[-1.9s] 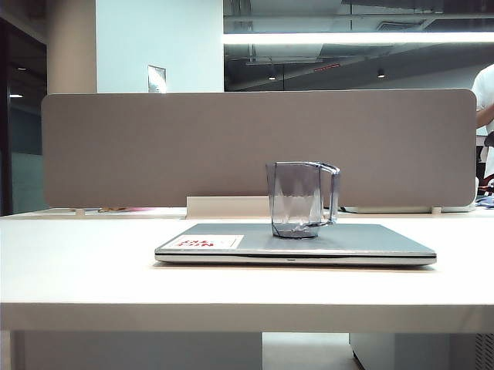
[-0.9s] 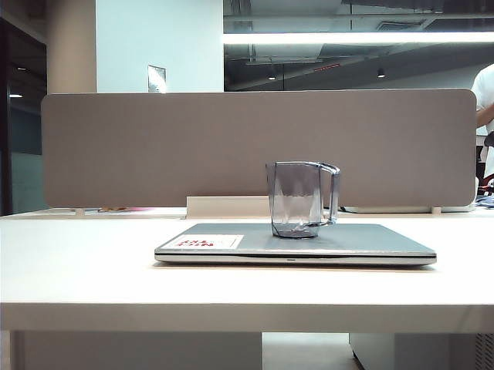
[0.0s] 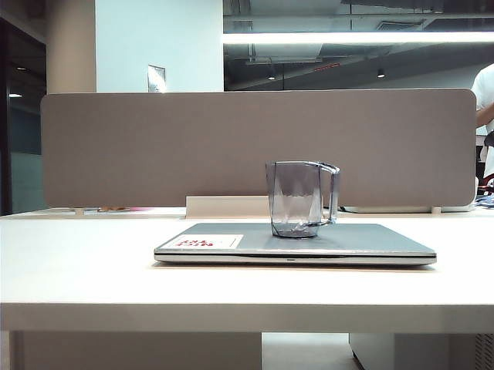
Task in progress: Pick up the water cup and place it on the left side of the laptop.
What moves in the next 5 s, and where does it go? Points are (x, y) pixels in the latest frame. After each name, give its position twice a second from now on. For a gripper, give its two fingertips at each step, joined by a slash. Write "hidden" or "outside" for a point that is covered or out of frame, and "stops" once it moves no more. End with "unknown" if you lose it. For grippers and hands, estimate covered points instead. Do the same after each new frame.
robot's left gripper: outside outside outside (49, 39)/(49, 38) (119, 73)/(119, 73) (142, 95)/(142, 95) (139, 103)/(140, 102) (137, 108)/(137, 108) (137, 109)/(137, 109) (133, 113)/(133, 113) (151, 116)/(151, 116)
robot's right gripper: outside outside (439, 99)/(439, 99) (384, 152)/(384, 152) (368, 175)/(368, 175) (332, 180)/(332, 180) (310, 190)/(310, 190) (291, 204)/(291, 204) (295, 216)/(295, 216) (277, 208)/(277, 208) (299, 157)/(299, 157)

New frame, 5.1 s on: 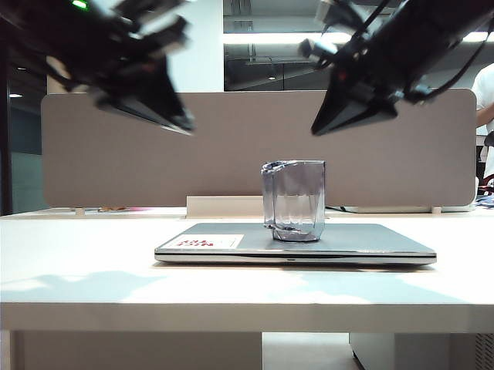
clear cup with handle: (294, 200) (294, 200) (294, 200) (296, 200) (292, 201) (287, 201) (285, 201) (275, 182) (243, 141) (166, 176) (137, 203)
robot's left gripper: (187, 125)/(187, 125) (259, 170)/(265, 169) (267, 198)/(292, 197) (259, 191)/(284, 190) (235, 185)/(259, 183) (238, 200)/(256, 198) (244, 200)/(252, 199) (250, 194)/(251, 194) (207, 133)/(208, 133) (126, 168)/(127, 168) (100, 196)/(101, 196)
robot's right gripper: (313, 133)/(313, 133) (342, 85)/(342, 85) (344, 71)/(344, 71) (342, 70)/(342, 70) stops

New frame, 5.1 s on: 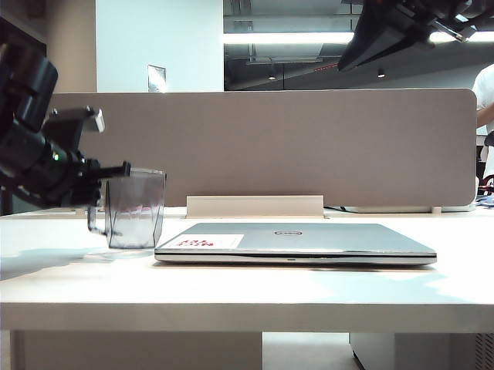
clear cup with handle: (131, 208) (136, 215) stops
robot's left gripper: (100, 204)/(101, 203) (106, 212)/(107, 212) (107, 213)/(109, 213) (103, 224)/(108, 224) (92, 222)/(107, 222) (67, 161)/(82, 161) (27, 149)/(44, 147) (25, 160)/(33, 158) outside outside outside
robot's right gripper: (341, 66)/(341, 66) (341, 66)/(341, 66) (341, 66)/(341, 66) (341, 66)/(341, 66) (341, 66)/(341, 66) (361, 83)/(361, 83) (449, 121)/(449, 121) outside outside outside outside

